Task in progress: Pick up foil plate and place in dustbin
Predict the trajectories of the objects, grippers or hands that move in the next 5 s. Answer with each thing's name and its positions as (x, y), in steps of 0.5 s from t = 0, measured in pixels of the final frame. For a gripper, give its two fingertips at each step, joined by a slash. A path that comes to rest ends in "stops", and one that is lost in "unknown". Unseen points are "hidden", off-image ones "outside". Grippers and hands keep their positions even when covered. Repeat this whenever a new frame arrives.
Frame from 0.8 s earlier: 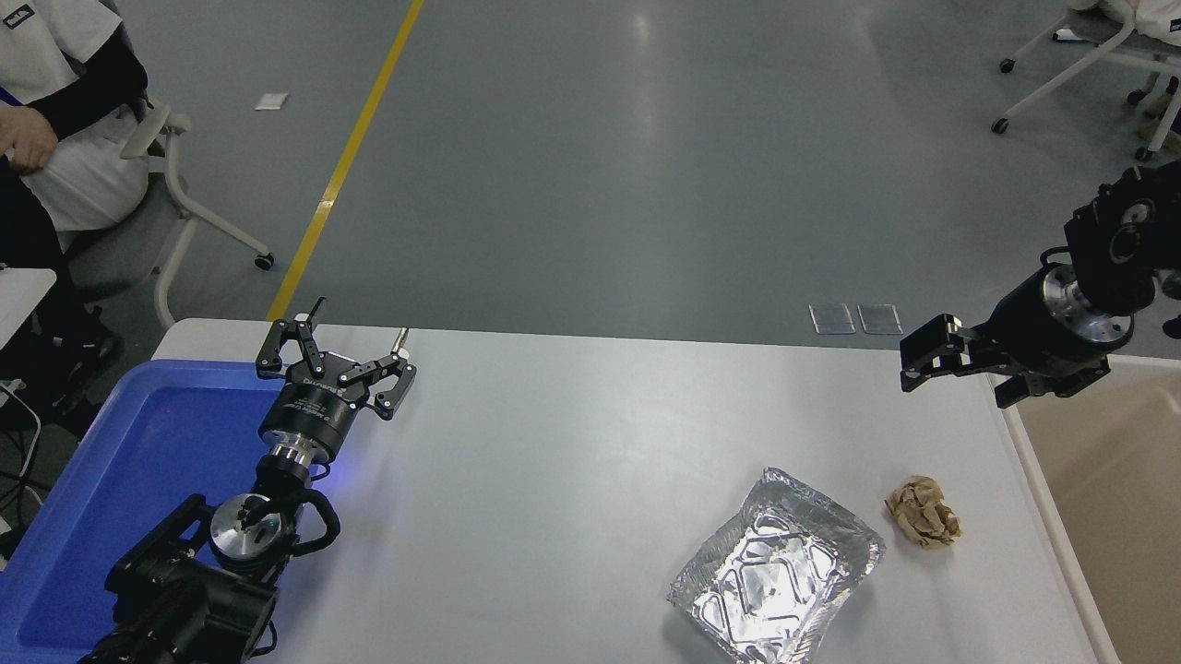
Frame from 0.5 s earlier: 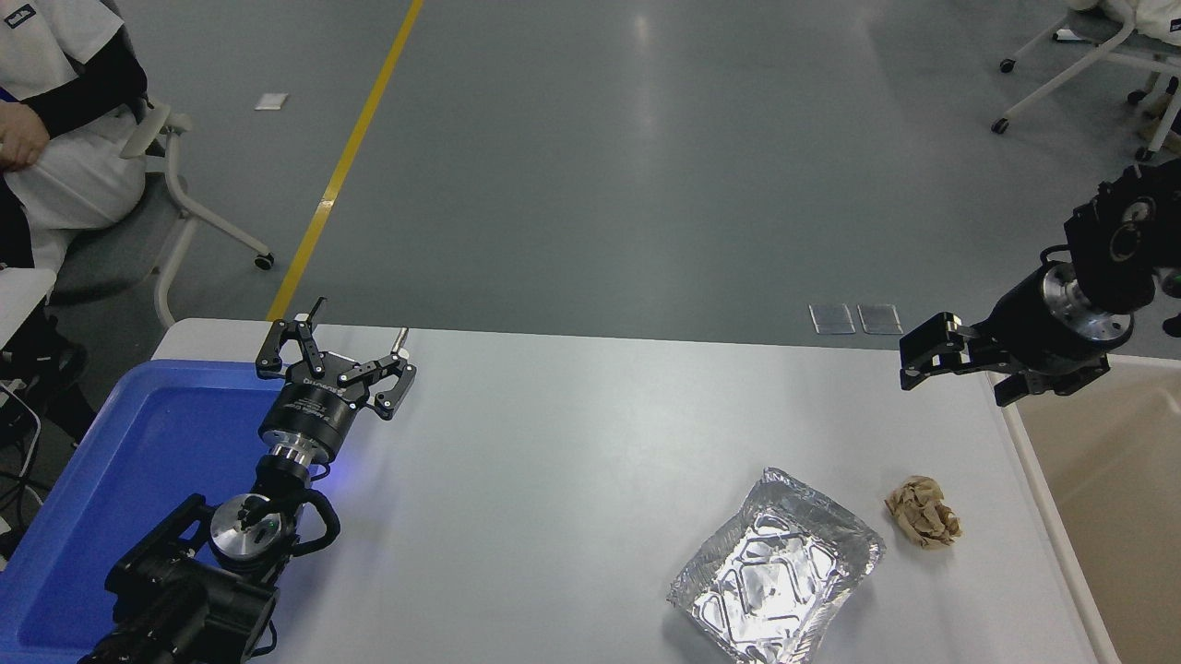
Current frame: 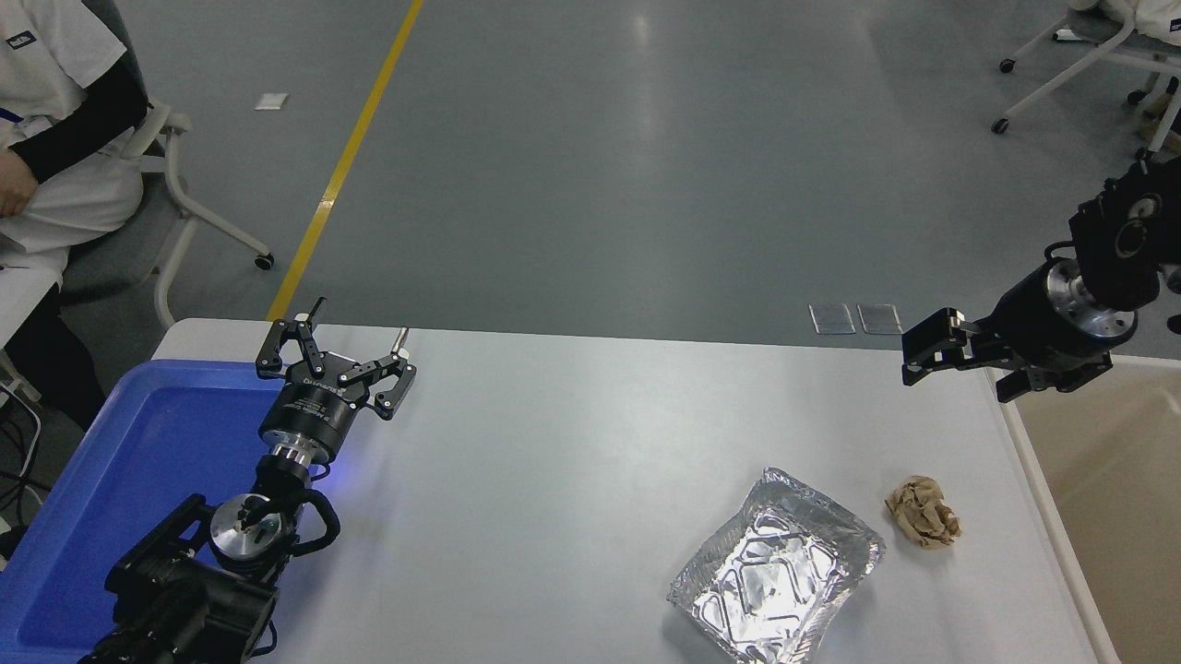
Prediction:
aluminium foil plate: (777, 568) (777, 568) (777, 568) (777, 568) (777, 568) (777, 568) (777, 568) (777, 568) (777, 568) (809, 537) (845, 486)
robot's right gripper: (914, 374)/(1002, 391) (934, 345)/(1019, 369) (938, 343)/(1021, 373) (952, 438)/(1038, 466) (926, 516)/(1007, 543) (872, 567)/(944, 604) (808, 582)/(876, 615) (774, 592)/(830, 619) (813, 621)/(813, 621) (830, 604)/(830, 604) (889, 474)/(889, 474)

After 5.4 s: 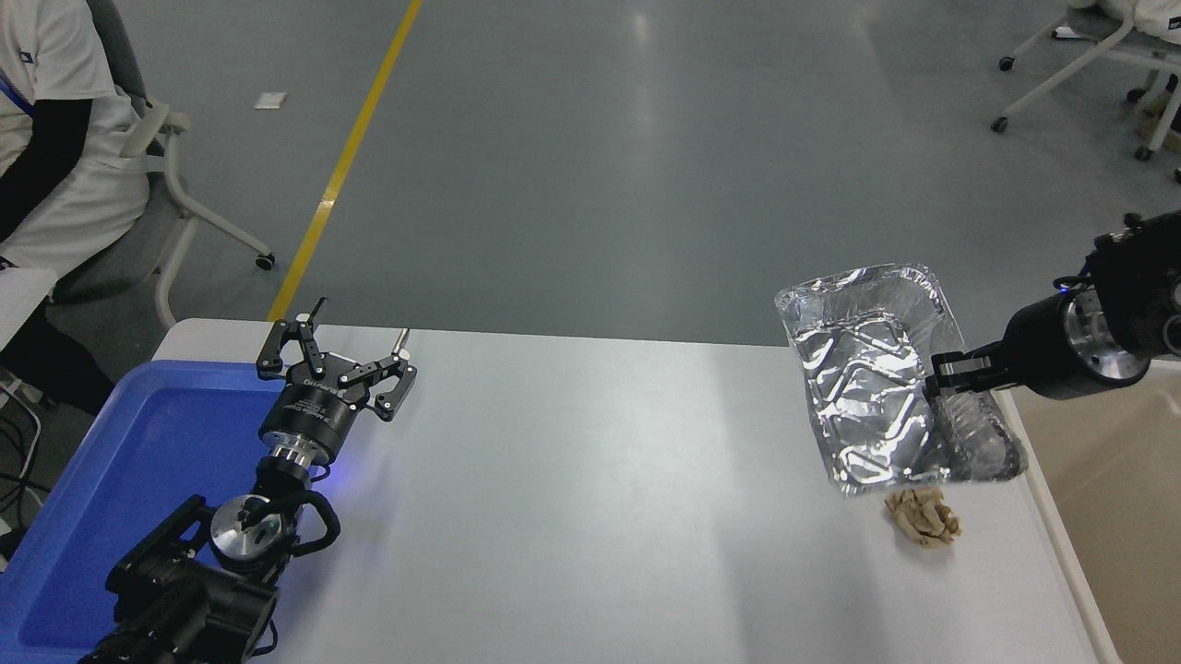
aluminium foil plate: (891, 378) (956, 350) (1019, 325) (1133, 315) (1164, 397) (1175, 487) (1100, 598) hidden hidden hidden hidden
robot's right gripper: (945, 375)/(945, 375) (1010, 361)/(1010, 361) (1053, 329)/(1053, 329) outside outside outside outside outside outside (1033, 121)/(1127, 145) (929, 273)/(1025, 276)

